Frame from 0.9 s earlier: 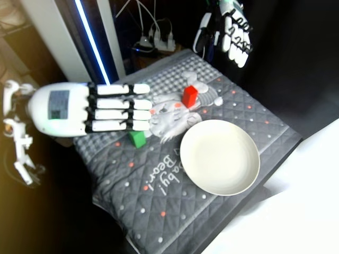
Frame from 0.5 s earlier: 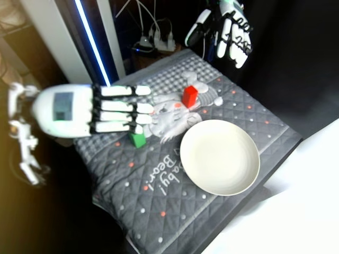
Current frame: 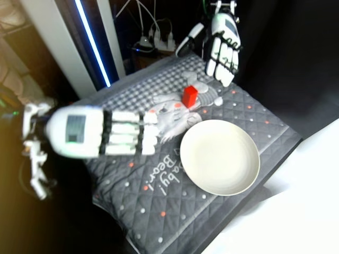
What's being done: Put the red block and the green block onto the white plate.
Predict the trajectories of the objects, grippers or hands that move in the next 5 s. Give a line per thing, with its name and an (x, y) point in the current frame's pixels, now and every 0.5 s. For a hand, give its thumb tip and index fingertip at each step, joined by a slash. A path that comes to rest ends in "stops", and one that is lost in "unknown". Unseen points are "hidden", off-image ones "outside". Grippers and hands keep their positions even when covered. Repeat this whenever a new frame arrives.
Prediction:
red block: (190, 97) (190, 97) (190, 97) (190, 97) (190, 97) (194, 96) (198, 95) (199, 96) (190, 94) stops
green block: (137, 137) (137, 137) (137, 137) (137, 137) (135, 133) (132, 131) stops
left robot hand: (118, 123)/(157, 117) (115, 130)/(158, 124) (118, 131)/(159, 126) (121, 132)/(159, 129) (124, 133)/(154, 133) (123, 133)/(148, 136) stops
right robot hand: (177, 56)/(209, 75) (175, 66)/(199, 92) (174, 72)/(194, 97) (175, 79)/(189, 103) (174, 78)/(189, 104) (182, 84)/(191, 98) (189, 88)/(192, 92) (190, 87)/(192, 89) (190, 85)/(192, 88) (180, 75)/(195, 95) (174, 78)/(191, 105)

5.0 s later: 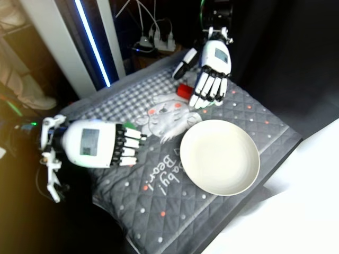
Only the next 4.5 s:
red block: (188, 93) (190, 91) (194, 91) (195, 91) (196, 91) (200, 94) (213, 100) (217, 126) (218, 140) (218, 142)
green block: (131, 132) (131, 132) (131, 132) (131, 132) (131, 132) (130, 134) (185, 125) (200, 147) (204, 157) (202, 159)
left robot hand: (123, 133)/(146, 137) (123, 133)/(146, 137) (123, 133)/(146, 137) (123, 133)/(146, 137) (123, 133)/(146, 137) (122, 136)/(145, 141) (176, 126)/(204, 125) (189, 143)/(225, 145) (184, 132)/(227, 129) (138, 116)/(181, 107)
right robot hand: (174, 78)/(191, 105) (177, 83)/(188, 96) (181, 86)/(189, 95) (185, 87)/(192, 98) (189, 88)/(194, 100) (193, 90)/(200, 104) (205, 95)/(217, 111) (208, 115)/(231, 138) (204, 97)/(236, 118) (191, 62)/(224, 70)

